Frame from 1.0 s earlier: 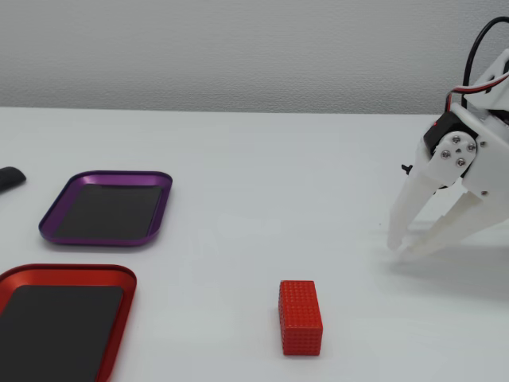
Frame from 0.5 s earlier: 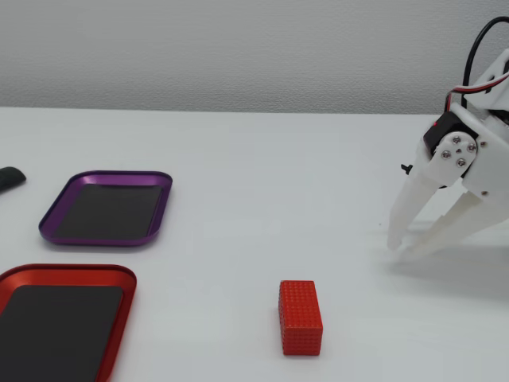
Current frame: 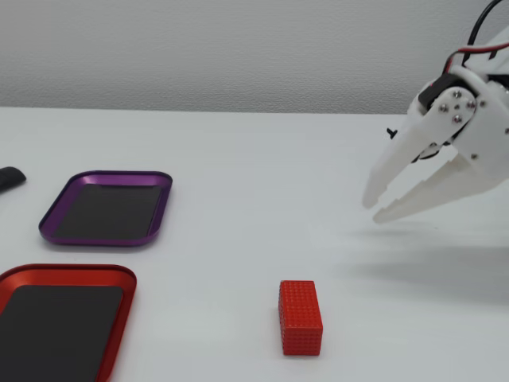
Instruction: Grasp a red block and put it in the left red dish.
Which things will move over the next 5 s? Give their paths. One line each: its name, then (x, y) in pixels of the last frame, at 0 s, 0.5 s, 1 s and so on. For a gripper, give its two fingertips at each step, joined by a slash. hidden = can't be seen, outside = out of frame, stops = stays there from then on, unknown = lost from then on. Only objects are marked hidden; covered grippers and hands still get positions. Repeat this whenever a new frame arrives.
red block: (301, 318) (301, 318) (301, 318) (301, 314) (304, 295) (307, 276) (284, 230) (149, 123) (12, 198) (38, 234) (65, 269)
white robot gripper: (367, 206)/(375, 220) (350, 194)/(392, 217) (279, 285)/(370, 302) (258, 316)/(346, 330) (265, 298)/(340, 307) (273, 280)/(335, 284) (252, 230)/(303, 240) (119, 103)/(157, 155) (3, 179)/(21, 234) (18, 226)/(53, 260) (33, 274)/(86, 286)

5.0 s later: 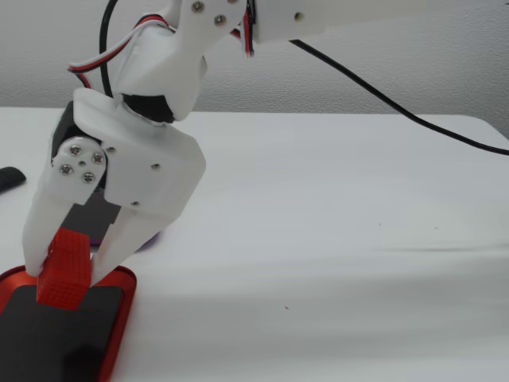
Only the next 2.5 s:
red block: (65, 269) (27, 317) (11, 337) stops
white robot gripper: (33, 274)/(86, 286) (25, 273)/(82, 286) (11, 194)/(94, 223) outside outside (310, 97)/(357, 157)

